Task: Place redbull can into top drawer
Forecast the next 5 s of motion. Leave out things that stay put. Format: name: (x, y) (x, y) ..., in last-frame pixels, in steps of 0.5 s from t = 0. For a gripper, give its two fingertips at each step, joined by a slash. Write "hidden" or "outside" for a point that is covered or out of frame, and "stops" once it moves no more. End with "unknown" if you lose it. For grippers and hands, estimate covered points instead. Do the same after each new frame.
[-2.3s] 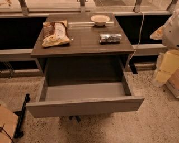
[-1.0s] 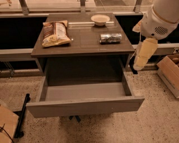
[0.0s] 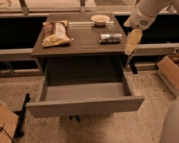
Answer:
silver redbull can: (110, 38) (110, 38) (110, 38) (110, 38) (110, 38) (110, 38) (110, 38) (110, 38) (110, 38) (110, 39) (113, 35)
robot gripper: (128, 53)/(125, 25) (127, 54)/(124, 26) (120, 53)/(118, 26) (111, 51)/(112, 25) (107, 49)/(109, 26) (104, 47)/(108, 26) (105, 46)/(110, 26) (105, 47)/(110, 28) (103, 48)/(109, 31) (104, 45)/(107, 35) (107, 40)/(110, 32)

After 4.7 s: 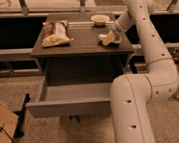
silver redbull can: (110, 39) (114, 33) (115, 27) (113, 21) (111, 14) (105, 19) (100, 25) (94, 41) (91, 56) (89, 67) (90, 74)
robot gripper: (104, 44)/(107, 36) (109, 38)/(111, 30) (108, 32)/(111, 24) (106, 26)/(108, 18) (103, 21)/(106, 12) (98, 26)/(101, 16) (93, 32)/(96, 21) (88, 47)/(90, 37) (85, 62)/(88, 52) (83, 72)/(86, 63) (85, 79)/(88, 70)

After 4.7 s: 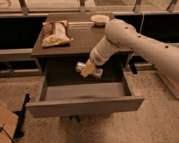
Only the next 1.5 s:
silver redbull can: (89, 70) (91, 76) (94, 81) (96, 86)
robot gripper: (83, 75)/(86, 66) (86, 81)/(88, 72) (88, 85)/(91, 78) (91, 90)/(93, 83)

